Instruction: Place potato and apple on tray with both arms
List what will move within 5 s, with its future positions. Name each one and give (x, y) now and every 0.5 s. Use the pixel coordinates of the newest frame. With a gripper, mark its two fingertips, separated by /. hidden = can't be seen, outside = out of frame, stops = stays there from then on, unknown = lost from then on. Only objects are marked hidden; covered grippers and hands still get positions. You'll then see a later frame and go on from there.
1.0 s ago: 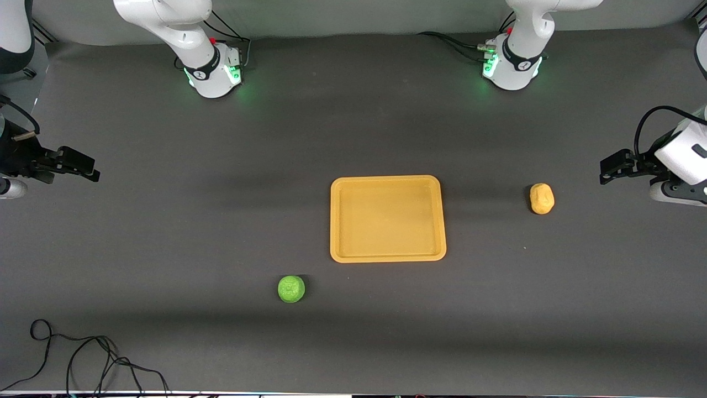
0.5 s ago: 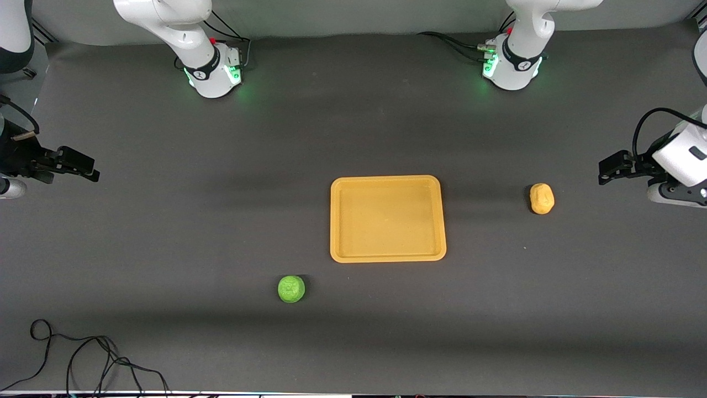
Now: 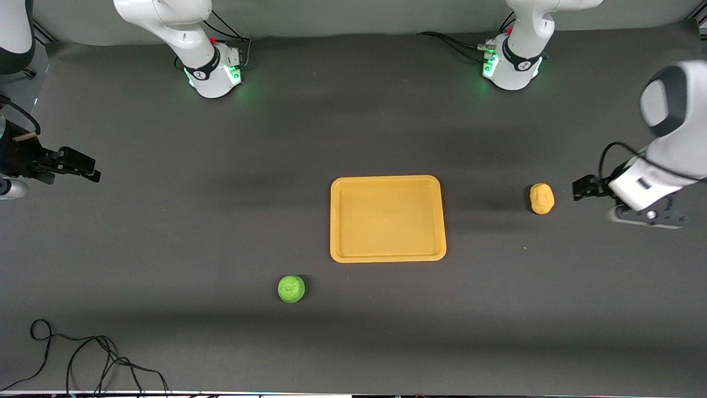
yellow potato: (541, 199) (541, 199) (541, 199) (540, 200) (513, 208) (437, 214) (428, 217) stops
green apple: (291, 289) (291, 289) (291, 289) (291, 289) (291, 289) (291, 289) (291, 289) (288, 288) (277, 282) (267, 237) (320, 189)
robot's left gripper: (576, 197)/(614, 202) (552, 203)/(585, 206) (534, 201)/(562, 203) (535, 201)/(553, 202) (507, 214)/(526, 213) (421, 215)/(439, 213) (420, 217)/(438, 216) (418, 217)/(441, 215) (456, 221)/(489, 218) (554, 192)/(595, 193) (594, 186)/(639, 192)
robot's right gripper: (55, 180)/(97, 178) (59, 182)/(101, 179) (111, 206)/(153, 199) (206, 230)/(248, 225) (232, 254)/(270, 250) (258, 284)/(292, 281) (269, 291)/(300, 288) (278, 292)/(299, 290) (262, 287)/(284, 285) (228, 235)/(256, 233) (312, 184)/(339, 184)

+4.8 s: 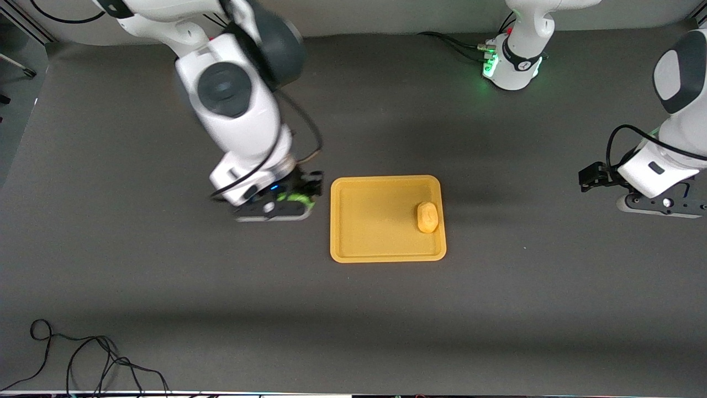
green apple: (294, 197) (372, 177) (378, 200) (383, 218) stops
robot's left gripper: (585, 188)/(629, 192) (603, 184)/(648, 193) (610, 181)/(655, 191) (610, 181)/(655, 191) (607, 181)/(652, 191) stops
robot's right gripper: (282, 200)/(310, 199) (362, 175)/(387, 176) (377, 207)/(398, 208) (374, 217)/(393, 218) (368, 215)/(398, 217) (326, 187)/(365, 193) (217, 181)/(262, 182) (105, 182)/(149, 182) (63, 186)/(105, 187) (57, 182)/(98, 182) (57, 179)/(99, 179)

